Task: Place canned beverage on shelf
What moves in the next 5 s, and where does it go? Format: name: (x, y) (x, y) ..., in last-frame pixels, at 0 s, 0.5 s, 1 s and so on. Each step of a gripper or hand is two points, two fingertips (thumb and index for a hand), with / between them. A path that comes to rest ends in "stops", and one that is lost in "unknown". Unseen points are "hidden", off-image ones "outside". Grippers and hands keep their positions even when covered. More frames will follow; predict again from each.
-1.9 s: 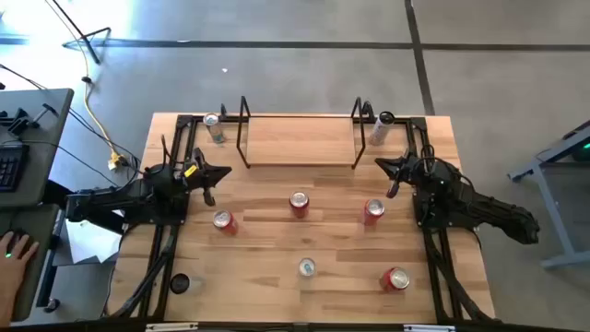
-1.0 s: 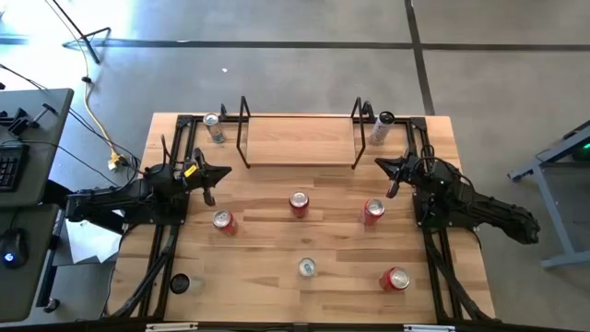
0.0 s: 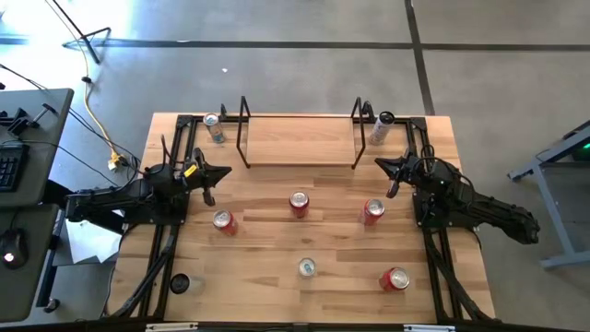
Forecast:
robot's left gripper: (232, 169)/(232, 169) (225, 172)/(225, 172) (233, 155)/(233, 155) (239, 171)/(239, 171) (218, 200)/(218, 200) (215, 222)/(223, 227) (216, 210)/(230, 217) (212, 212)/(226, 216) (214, 214)/(227, 219) (219, 207)/(227, 215) (226, 220)/(227, 221)

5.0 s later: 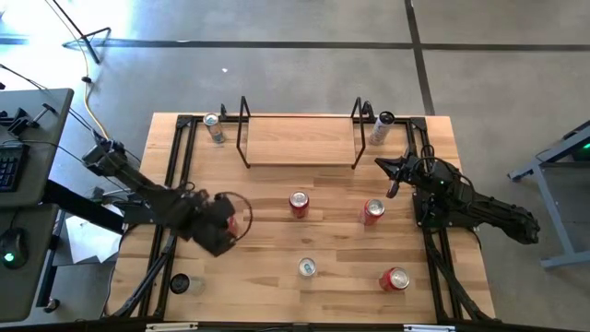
red soda can: (229, 222) (230, 218) (231, 213) (231, 211) (235, 212) (241, 216) (245, 221) (246, 219) (244, 214) (242, 208) (241, 204)
tall silver can with black lid: (186, 284) (186, 284) (186, 284) (186, 284) (186, 284) (186, 284) (186, 284) (186, 284) (190, 291) (196, 302) (209, 309)
robot's left gripper: (226, 220)/(227, 221) (220, 234)/(220, 234) (219, 210)/(219, 210) (225, 194)/(226, 194) (230, 193)/(230, 193) (237, 201)/(237, 201) (234, 225)/(234, 225) (255, 235)/(255, 235) (236, 214)/(236, 214) (229, 218)/(229, 218) (237, 212)/(237, 212)

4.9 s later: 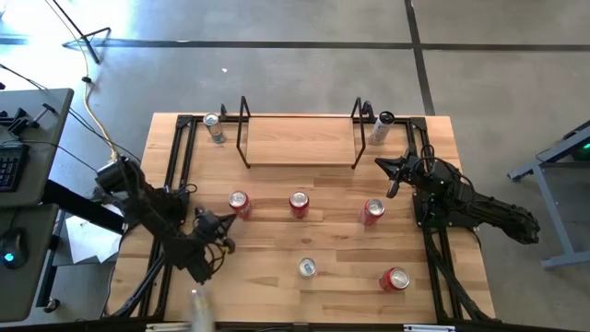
tall silver can with black lid: (201, 312) (240, 299) (279, 286) (295, 281) stops
robot's left gripper: (237, 214)/(237, 214) (241, 219)/(241, 219) (243, 213)/(243, 213) (225, 203)/(225, 203) (221, 202)/(224, 204) (221, 192)/(233, 204) (226, 184)/(239, 196) (230, 184)/(243, 195) (229, 184)/(242, 195) (230, 185)/(242, 197) (233, 181)/(241, 192)

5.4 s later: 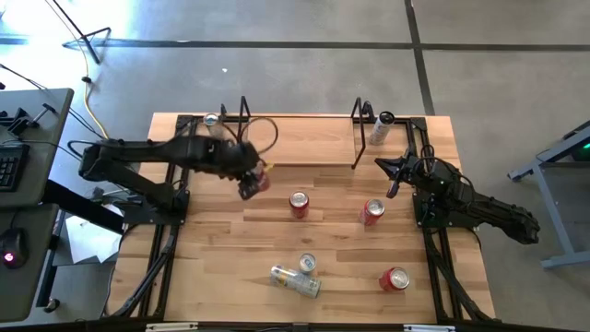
red soda can: (259, 178) (259, 145) (258, 112) (264, 115) stops
human hand: outside outside (212, 301)/(211, 285) (220, 300)/(218, 283) (226, 302)/(224, 285) (228, 302)/(226, 285) (228, 303)/(226, 285) (227, 302)/(225, 285) (227, 300)/(222, 282) outside outside
robot's left gripper: (250, 163)/(256, 175) (268, 137)/(270, 151) (260, 95)/(261, 108) (263, 100)/(265, 111) (265, 104)/(267, 115) (266, 105)/(268, 117) (264, 104)/(265, 116) (265, 106)/(266, 119) (261, 99)/(263, 115) (267, 100)/(270, 116) (271, 111)/(274, 129)

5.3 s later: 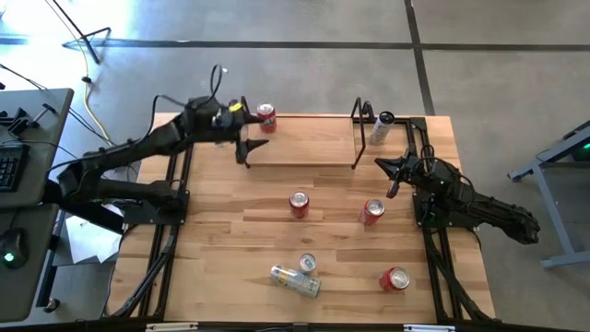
robot's left gripper: (264, 122)/(268, 141) (266, 148)/(267, 167) (273, 167)/(273, 176) (269, 202)/(269, 202) (271, 224)/(271, 224) stops
robot's right gripper: (375, 159)/(375, 159) (375, 159)/(375, 159) (375, 159)/(375, 159) (375, 159)/(375, 159) (376, 158)/(376, 158) (383, 161)/(383, 161) (354, 186)/(354, 186) (342, 242)/(342, 242) (324, 283)/(328, 268) (309, 295)/(315, 275) (308, 296)/(314, 277)

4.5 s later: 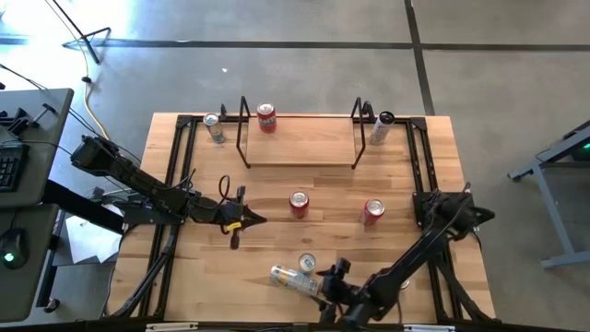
tall silver can with black lid: (295, 281) (295, 281) (294, 280) (295, 276) (298, 270) (306, 258) (322, 237) (336, 220) (343, 221) (350, 223) (354, 224)
robot's left gripper: (267, 221)/(267, 221) (267, 223)/(267, 223) (267, 223)/(267, 223) (266, 225)/(266, 225) (262, 221)/(262, 221) (253, 214)/(253, 214) stops
robot's right gripper: (309, 295)/(315, 275) (308, 296)/(314, 277) (308, 292)/(313, 274) (309, 295)/(313, 280) (310, 303)/(312, 286) (338, 241)/(345, 226) (337, 228)/(349, 220) (352, 232)/(365, 224) (363, 236)/(375, 228) stops

